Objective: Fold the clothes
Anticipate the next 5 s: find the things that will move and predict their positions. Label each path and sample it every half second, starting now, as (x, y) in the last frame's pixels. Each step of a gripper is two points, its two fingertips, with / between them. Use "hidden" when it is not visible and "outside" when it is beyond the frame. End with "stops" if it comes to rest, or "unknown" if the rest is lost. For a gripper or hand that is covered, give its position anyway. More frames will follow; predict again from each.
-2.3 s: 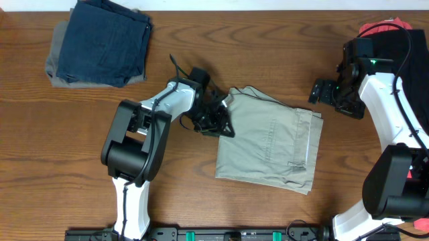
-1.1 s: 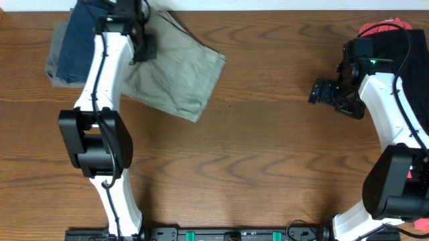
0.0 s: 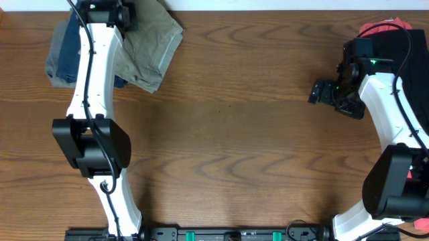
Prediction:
folded khaki shorts: (139, 44) (132, 41) (108, 41) (103, 42) stops
left gripper: (132, 19)/(133, 25) (124, 14)/(125, 21) (94, 10)/(98, 18) (85, 11)/(92, 23) (83, 14)/(93, 31) (85, 20)/(102, 42) (76, 35)/(112, 62) (87, 146)/(137, 150) (93, 168)/(144, 166) (96, 162)/(146, 160) (106, 146)/(149, 146)

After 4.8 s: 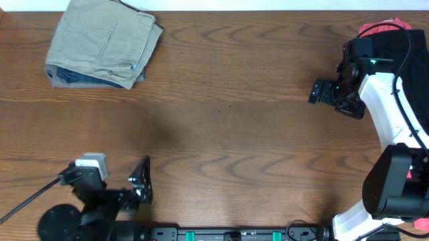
left gripper: (97, 158)/(147, 156) (107, 142)/(148, 140) (109, 135)/(146, 130) (104, 137)/(141, 131) (101, 139)/(138, 131) stops
right gripper: (311, 101)/(316, 83) (311, 101)/(316, 83) (311, 101)/(316, 83) (311, 101)/(316, 83) (311, 101)/(316, 83) (311, 101)/(317, 83) (313, 103)/(318, 82) (320, 116)/(335, 96) (337, 127)/(386, 128) (319, 130)/(361, 126) (320, 128)/(358, 127)

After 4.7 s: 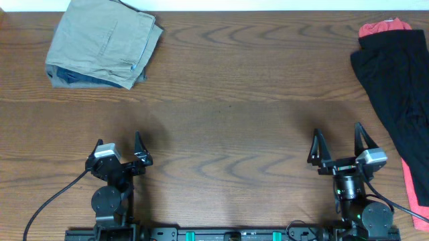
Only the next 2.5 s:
right gripper: (316, 129)/(358, 123) (322, 127)/(359, 131) (320, 131)/(356, 135) stops

